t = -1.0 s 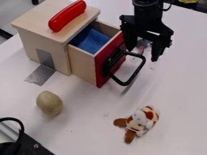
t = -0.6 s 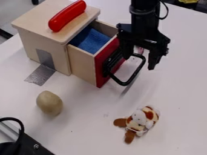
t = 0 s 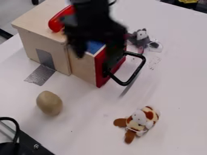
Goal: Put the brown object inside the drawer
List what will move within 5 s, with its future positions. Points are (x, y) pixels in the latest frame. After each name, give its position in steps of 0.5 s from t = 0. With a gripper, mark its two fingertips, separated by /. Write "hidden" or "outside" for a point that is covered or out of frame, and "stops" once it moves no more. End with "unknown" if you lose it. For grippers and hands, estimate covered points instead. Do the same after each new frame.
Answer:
light brown potato: (49, 103) (49, 103) (49, 103) (49, 103) (45, 104) (55, 98) (70, 97) (72, 98) (73, 97) (74, 96) (77, 82)
black robot gripper: (80, 58)/(109, 66) (46, 84)/(76, 89) (36, 96)/(65, 96) (31, 106)/(60, 103) (31, 115)/(60, 112) (44, 98)/(63, 98) (61, 67)/(66, 68) (61, 86)/(79, 87) (62, 94)/(83, 95) (62, 100)/(85, 101) (65, 90)/(89, 92)

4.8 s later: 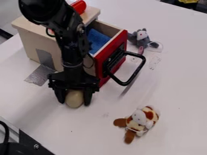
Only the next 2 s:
light brown potato: (74, 95) (81, 63) (87, 31) (93, 29) (99, 48)
black robot gripper: (62, 103)/(87, 105) (69, 70)/(93, 72) (76, 37)/(99, 39) (79, 26)/(102, 28) (80, 28)/(104, 32)

